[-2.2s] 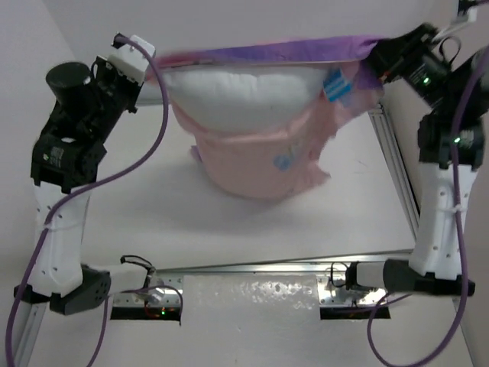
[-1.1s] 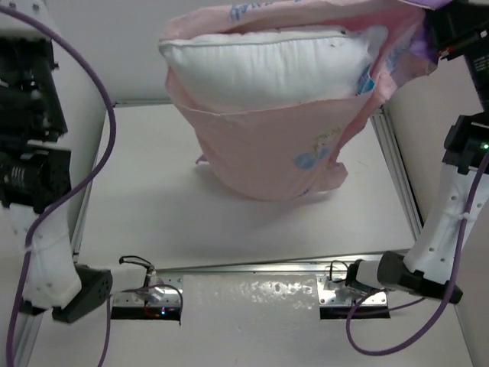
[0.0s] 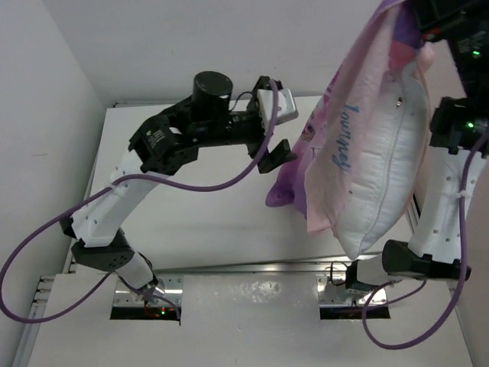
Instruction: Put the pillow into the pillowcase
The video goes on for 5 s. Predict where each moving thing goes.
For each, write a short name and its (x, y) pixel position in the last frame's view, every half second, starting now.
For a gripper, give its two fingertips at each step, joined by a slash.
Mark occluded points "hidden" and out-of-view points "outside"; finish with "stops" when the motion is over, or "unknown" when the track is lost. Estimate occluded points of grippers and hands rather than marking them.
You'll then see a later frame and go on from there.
white pillow: (363, 157) (305, 127) (302, 121) (292, 132) (261, 126) (209, 138) (204, 156) (193, 150) (208, 78) (112, 152) (153, 115)
pink and purple pillowcase: (351, 130) (303, 115) (307, 113) (297, 115) (261, 117) (216, 143) (209, 157) (198, 150) (182, 91) (117, 126) (145, 122)
robot's left gripper: (284, 112)/(296, 152) (246, 52)/(280, 89) (245, 64)/(268, 84) (270, 95)/(271, 96) (191, 82)/(193, 83) (120, 124)/(121, 124) (117, 159)/(118, 159) (106, 144)/(108, 144) (93, 5)/(95, 6) (108, 27)/(110, 27) (110, 30)/(112, 31)
robot's right gripper: outside outside outside outside (234, 22)/(235, 22) (218, 75)/(235, 82) (285, 87)/(310, 87) (261, 153)/(271, 155) (262, 128)/(277, 129) (232, 108)/(249, 94) (197, 108)/(217, 79)

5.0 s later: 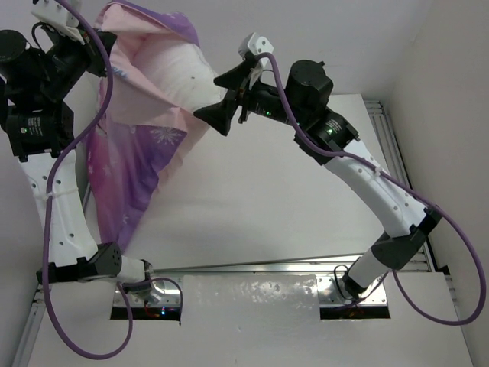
white pillow: (153, 115) (153, 141) (142, 153) (149, 147) (245, 121) (301, 112) (272, 149) (275, 151) (276, 151) (278, 150) (282, 150)
pink and purple pillowcase: (145, 122) (141, 126) (130, 141) (137, 141) (230, 125) (296, 117) (267, 159) (267, 164) (267, 164) (269, 163) (274, 162)
robot's left gripper: (110, 30)/(112, 31) (118, 34)/(120, 35) (132, 52)/(134, 52) (162, 62)/(163, 63) (255, 38)/(256, 39) (244, 45)/(245, 46) (181, 191)/(182, 191) (147, 177)/(165, 184) (189, 190)/(203, 193) (197, 184)/(214, 187) (216, 180)/(217, 180)
robot's right gripper: (196, 109)/(215, 80) (192, 94)/(218, 84) (191, 123)/(214, 122) (202, 123)/(203, 123) (282, 44)/(283, 44) (265, 33)/(266, 32) (195, 171)/(195, 170) (203, 165)/(203, 165) (203, 163)/(204, 163) (206, 156)/(207, 156) (214, 152)/(215, 152)

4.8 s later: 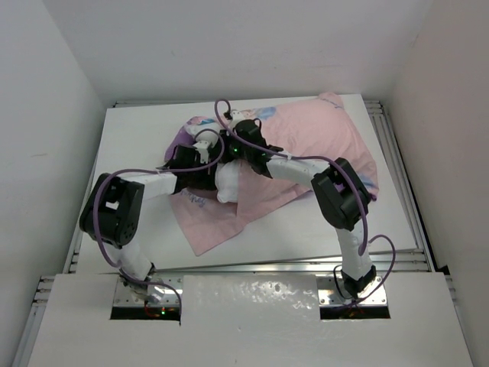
pink and purple pillowcase: (271, 162) (277, 161) (278, 161) (278, 162) (279, 163) (280, 163) (281, 161) stops
robot's left gripper: (205, 182)/(219, 185) (212, 177)/(213, 177) (193, 168)/(194, 168) (198, 168)/(199, 169) (197, 175)/(197, 175) (189, 179)/(190, 179) (194, 176)/(207, 181) (204, 183)/(208, 184) (199, 184)/(211, 187) (210, 188)/(211, 188) (208, 184)/(209, 184)
robot's right gripper: (208, 154)/(209, 154) (215, 152)/(216, 152) (215, 152)/(216, 152) (203, 162)/(213, 156) (199, 171)/(204, 167) (197, 191)/(206, 186) (202, 191)/(212, 185) (204, 188)/(214, 184) (203, 189)/(213, 184) (204, 189)/(213, 184) (218, 176)/(220, 175)

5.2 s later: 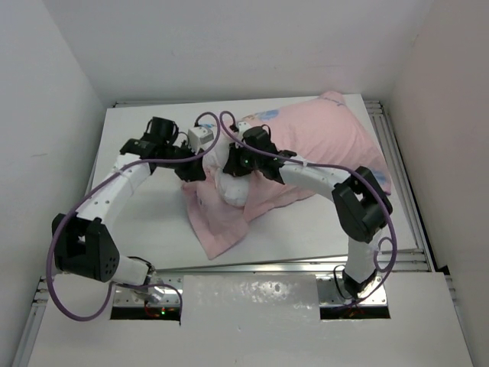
robot's left gripper: (205, 177)/(206, 177) (201, 146)/(202, 147) (193, 185)/(206, 191) (201, 176)/(209, 178) (199, 175)/(207, 177) (193, 186)/(204, 189) (196, 179)/(210, 184) (206, 174)/(207, 174) (193, 167)/(194, 168) (193, 181)/(194, 181) (192, 181)/(193, 182)
robot's right gripper: (226, 169)/(226, 169) (226, 167)/(227, 167) (222, 170)/(222, 170) (222, 173)/(222, 173) (221, 174)/(221, 174) (221, 174)/(221, 174) (221, 174)/(222, 174) (221, 174)/(221, 174) (230, 168)/(231, 168) (218, 182)/(224, 177) (189, 202)/(198, 190)

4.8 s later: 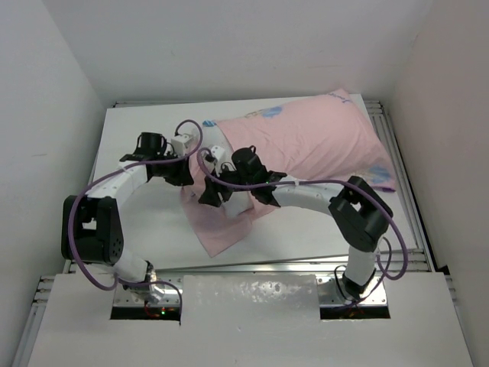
white pillow: (291, 148) (291, 148) (291, 148) (291, 149) (290, 150) (291, 149) (289, 145) (285, 144) (281, 146) (279, 145) (277, 142)
pink and purple pillowcase: (288, 158) (288, 158) (288, 158) (288, 159) (288, 161) (288, 160) (286, 156) (283, 155) (281, 159) (280, 159) (277, 156)
robot's left gripper: (193, 181)/(193, 182) (192, 181)/(193, 182) (193, 182)/(203, 184) (204, 188)/(207, 188) (199, 180)/(200, 180) (201, 187)/(202, 188) (204, 180)/(204, 181) (187, 176)/(188, 177) (189, 186)/(189, 186) (188, 191)/(189, 192) (184, 196)/(184, 197)
robot's right gripper: (198, 200)/(204, 191) (192, 203)/(206, 190) (202, 198)/(202, 198) (200, 199)/(201, 198) (206, 185)/(208, 184) (221, 194)/(221, 194) (224, 179)/(224, 179) (225, 194)/(225, 194) (221, 203)/(227, 194) (230, 211)/(230, 211) (233, 195)/(234, 195)

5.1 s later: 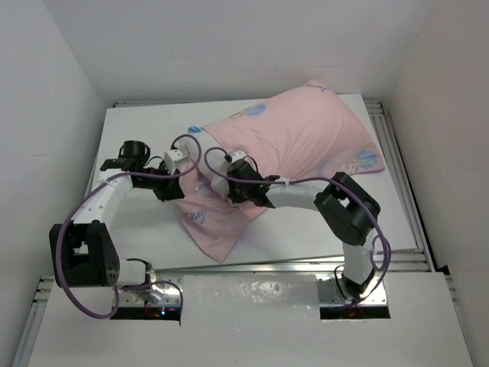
white pillow: (277, 141) (268, 138) (266, 142) (265, 144) stops
pink and purple pillowcase: (277, 155) (271, 148) (269, 154) (268, 156) (268, 156) (269, 158) (270, 159) (271, 159) (271, 160) (269, 161) (267, 162)
robot's left gripper: (183, 196)/(184, 197) (190, 174)/(191, 175) (185, 196)/(185, 197) (182, 200)/(182, 200) (181, 198)/(181, 199) (178, 198)/(180, 199) (192, 190)/(204, 197) (195, 197)/(209, 201) (208, 204)/(209, 205) (201, 196)/(202, 197) (196, 198)/(197, 198)
robot's right gripper: (232, 193)/(233, 193) (226, 195)/(227, 195) (223, 222)/(225, 219) (197, 196)/(202, 188) (187, 201)/(196, 196) (197, 213)/(197, 212) (207, 214)/(207, 214) (208, 216)/(208, 216) (204, 215)/(204, 215) (203, 209)/(208, 200) (211, 198)/(212, 197)

